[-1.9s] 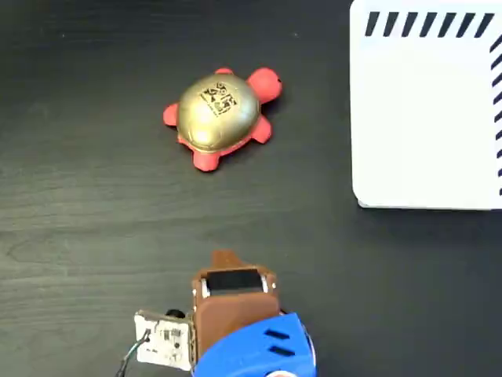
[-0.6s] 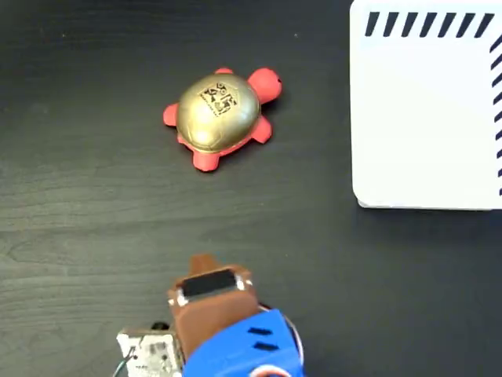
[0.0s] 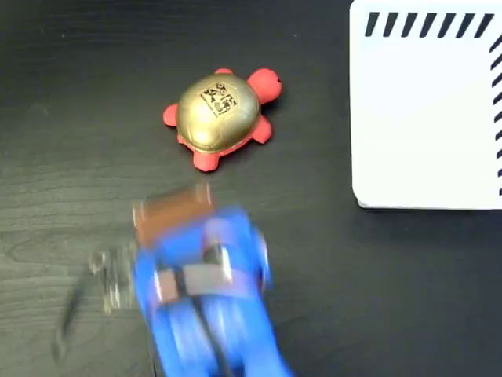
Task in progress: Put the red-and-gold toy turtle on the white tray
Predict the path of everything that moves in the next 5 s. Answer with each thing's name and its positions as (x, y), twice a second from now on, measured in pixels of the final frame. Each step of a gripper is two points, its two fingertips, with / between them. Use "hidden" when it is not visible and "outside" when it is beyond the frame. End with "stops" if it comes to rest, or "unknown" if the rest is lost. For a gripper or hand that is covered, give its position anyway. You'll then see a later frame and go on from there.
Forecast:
brown robot gripper: (171, 214)/(174, 223) (199, 103)/(204, 113) (211, 68)/(218, 78) (217, 69)/(225, 79) (230, 70)/(239, 80) (232, 66)/(245, 83) (191, 26)/(248, 87) (169, 15)/(250, 106) (173, 27)/(252, 123) (173, 38)/(250, 134) (198, 62)/(253, 138)

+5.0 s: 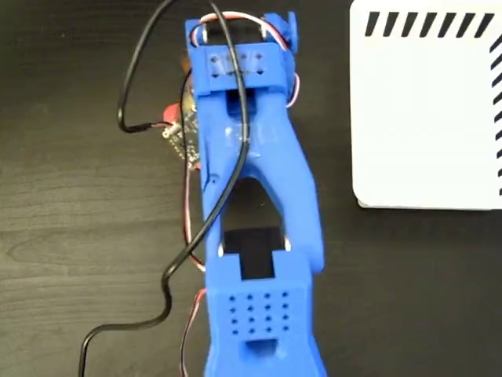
red-and-gold toy turtle: (221, 116) (234, 107) (235, 103) (213, 85) (270, 49) (418, 40) (456, 75) (449, 89) (444, 98) (429, 105) (429, 105)
brown robot gripper: (198, 62)/(253, 138) (213, 77)/(250, 135) (213, 73)/(251, 131) (194, 54)/(230, 115) (259, 17)/(282, 81) (420, 7)/(414, 74) (461, 41)/(447, 108) (454, 56)/(441, 122) (451, 61)/(437, 130) (444, 50)/(429, 133) (438, 28)/(423, 85)

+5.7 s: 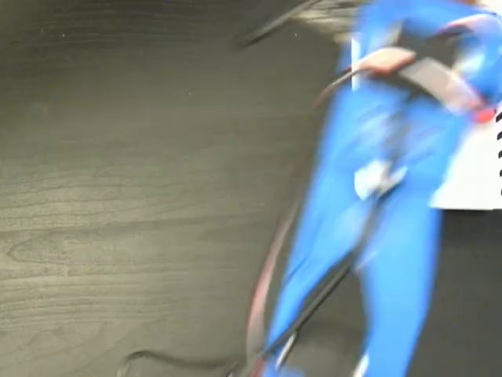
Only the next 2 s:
brown robot gripper: (430, 0)/(416, 20) (224, 52)/(224, 70) (206, 214)/(209, 225) (211, 233)/(215, 243) (217, 252)/(220, 262)

